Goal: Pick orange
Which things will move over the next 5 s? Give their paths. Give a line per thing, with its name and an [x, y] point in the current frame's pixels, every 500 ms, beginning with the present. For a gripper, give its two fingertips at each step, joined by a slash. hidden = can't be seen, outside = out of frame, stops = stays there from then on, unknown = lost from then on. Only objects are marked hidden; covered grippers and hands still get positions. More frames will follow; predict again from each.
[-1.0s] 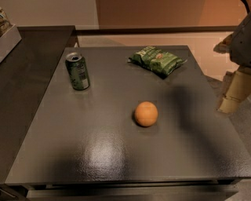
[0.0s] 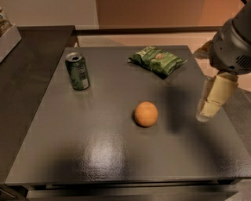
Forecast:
orange: [146, 114] [146, 114] [146, 114] [146, 114] [146, 114] [146, 114] [146, 114] [147, 112] [147, 108] [150, 91] [151, 67]
robot gripper: [202, 119]/[195, 55] [187, 126]/[178, 63] [176, 133]/[164, 72] [168, 137]/[158, 75] [162, 140]/[152, 79] [156, 140]/[146, 84] [152, 139]/[143, 92] [148, 127]/[143, 99] [148, 121]/[144, 95] [150, 105]/[146, 78] [152, 82]/[149, 52]

